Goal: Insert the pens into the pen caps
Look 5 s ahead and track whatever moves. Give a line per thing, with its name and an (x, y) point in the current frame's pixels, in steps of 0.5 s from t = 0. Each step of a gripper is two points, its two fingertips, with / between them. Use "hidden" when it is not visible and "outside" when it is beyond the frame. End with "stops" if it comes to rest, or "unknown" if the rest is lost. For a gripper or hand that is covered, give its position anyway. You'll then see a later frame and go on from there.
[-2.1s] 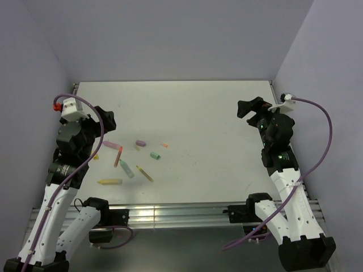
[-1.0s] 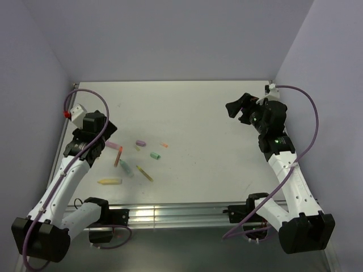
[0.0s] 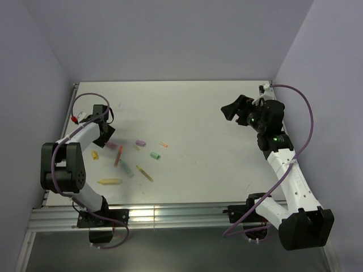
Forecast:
pink highlighter: (112, 145) (111, 145) (110, 143) (119, 124) (151, 116) (162, 116) (168, 117) (169, 117) (174, 118) (183, 118) (185, 118)
robot's left gripper: (103, 144)/(109, 135) (106, 146)/(110, 140) (107, 144)/(109, 141) (110, 123)/(113, 120) (146, 111)/(150, 108) (161, 111)/(164, 109) (164, 112)/(168, 110) (166, 112)/(170, 110) (147, 110)/(163, 97) (132, 121)/(140, 111) (136, 134)/(143, 124)
robot's right gripper: (222, 108)/(236, 112) (221, 109)/(235, 112) (220, 110)/(233, 113) (202, 116)/(212, 116) (177, 122)/(185, 120) (165, 120)/(171, 118) (163, 120)/(167, 120) (164, 120)/(166, 120) (167, 121)/(169, 121) (179, 122)/(181, 122) (182, 123)/(184, 123)

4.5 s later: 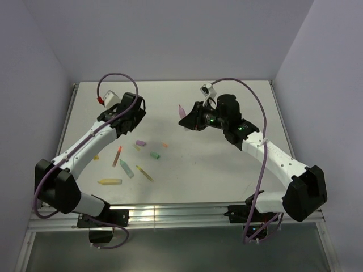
pink highlighter: (183, 118) (185, 118) (186, 118) (186, 118) (186, 118) (186, 119) (185, 121) (183, 122) (178, 126) (172, 130) (172, 129)
purple cap: (141, 143) (141, 143) (141, 143) (141, 143) (141, 143) (141, 143) (142, 142) (145, 123) (153, 113) (161, 108) (164, 109)
robot's left gripper: (133, 122)/(140, 113) (135, 135)/(143, 125) (136, 141)/(144, 131) (136, 144)/(144, 134) (136, 145)/(143, 137) (137, 144)/(142, 138) (139, 140)/(141, 138) (141, 129)/(145, 127) (148, 104)/(151, 101) (158, 105)/(161, 102) (161, 105)/(165, 103)
robot's right gripper: (179, 122)/(181, 122) (182, 123)/(184, 123) (182, 123)/(184, 122) (183, 123)/(185, 122) (183, 123)/(185, 122) (183, 123)/(185, 123) (182, 125)/(184, 125) (179, 127)/(181, 127) (171, 133)/(173, 132) (168, 135)/(170, 135) (168, 134)/(170, 134)

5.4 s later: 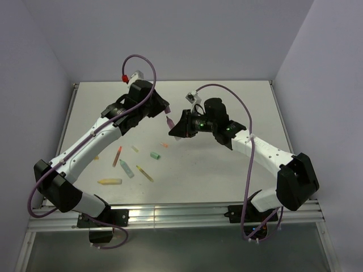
pink highlighter: (172, 128) (175, 126) (175, 126) (175, 126) (175, 126) (175, 126) (176, 125) (179, 123) stops
purple cap: (167, 109) (167, 110) (168, 110) (168, 111) (168, 111) (170, 111) (172, 113) (175, 112) (177, 110) stops
robot's left gripper: (164, 106)/(167, 103) (164, 107)/(168, 104) (165, 106)/(168, 104) (165, 106)/(168, 104) (165, 107)/(168, 104) (166, 107)/(170, 104) (168, 110)/(171, 108) (170, 108)/(173, 106) (173, 106)/(177, 104) stops
robot's right gripper: (169, 133)/(171, 133) (171, 130)/(173, 130) (172, 130)/(173, 130) (172, 130)/(173, 130) (172, 131)/(173, 131) (172, 131)/(173, 130) (172, 129)/(174, 128) (173, 127)/(175, 126) (176, 125)/(178, 124) stops

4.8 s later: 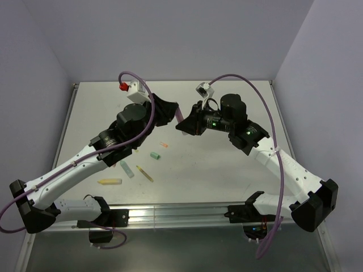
pink highlighter: (181, 121) (180, 121) (181, 117) (185, 107) (187, 107) (187, 111) (184, 117) stops
purple cap: (177, 109) (176, 108) (177, 104) (183, 95) (186, 99) (186, 104) (182, 110) stops
robot's left gripper: (174, 107)/(178, 106) (174, 109)/(178, 107) (163, 97)/(171, 95) (131, 84)/(151, 77) (138, 106)/(155, 102) (139, 112)/(156, 109) (140, 116)/(157, 113) (137, 124)/(150, 119) (113, 138)/(124, 133) (113, 148)/(122, 145) (113, 151)/(121, 149)
robot's right gripper: (176, 125)/(178, 123) (177, 125)/(178, 124) (176, 119)/(177, 117) (182, 112)/(184, 111) (185, 110)/(187, 110) (185, 116)/(187, 116) (182, 119)/(188, 120) (188, 110)/(196, 111) (192, 113)/(199, 114) (195, 112)/(201, 113) (196, 112)/(203, 113)

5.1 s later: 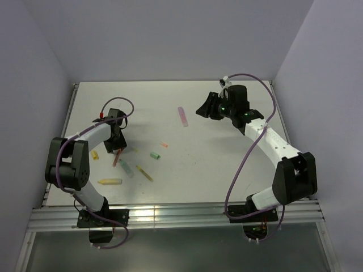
thin orange pen: (117, 156) (117, 156) (117, 156) (119, 155) (120, 155) (117, 143) (132, 124) (146, 119) (156, 116) (159, 117) (167, 117)
robot's left gripper: (113, 152)/(121, 149) (114, 152)/(120, 150) (116, 152)/(120, 150) (117, 151)/(119, 150) (117, 151)/(119, 151) (115, 138)/(116, 138) (129, 116)/(130, 115) (148, 106)/(149, 106) (153, 108)/(154, 107) (156, 109)/(158, 108) (149, 106)/(156, 102)
robot's right gripper: (196, 112)/(203, 113) (196, 112)/(202, 113) (196, 112)/(202, 113) (196, 112)/(201, 113) (195, 112)/(201, 114) (189, 112)/(194, 113) (162, 122)/(166, 121) (154, 125)/(158, 124) (151, 124)/(155, 123) (153, 123)/(154, 123) (157, 124)/(159, 124)

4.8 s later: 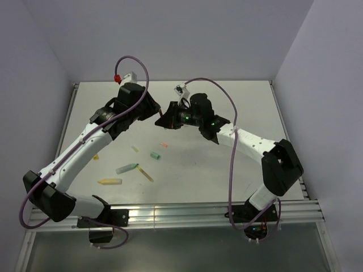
thin orange pen: (162, 117) (180, 116) (193, 115) (202, 113) (204, 113) (205, 112) (205, 112) (205, 112) (204, 113) (197, 116) (179, 112)
small orange cap: (164, 144) (164, 144) (164, 144) (164, 144) (164, 144) (164, 145) (164, 146) (164, 145) (164, 143) (162, 118) (163, 87)
robot's left gripper: (152, 109)/(159, 106) (143, 105)/(149, 101) (153, 128)/(156, 125) (162, 139)/(165, 135) (160, 143)/(164, 139) (158, 143)/(162, 139) (158, 145)/(161, 141) (160, 144)/(163, 141) (162, 143)/(162, 143) (158, 110)/(158, 110) (162, 80)/(162, 80)
robot's right gripper: (155, 123)/(156, 123) (169, 126)/(171, 126) (186, 120)/(188, 120) (195, 119)/(196, 119) (197, 117)/(198, 117) (197, 117)/(198, 117) (197, 117)/(198, 117) (197, 118)/(198, 118) (196, 118)/(198, 118) (193, 120)/(195, 120) (170, 118)/(171, 118)

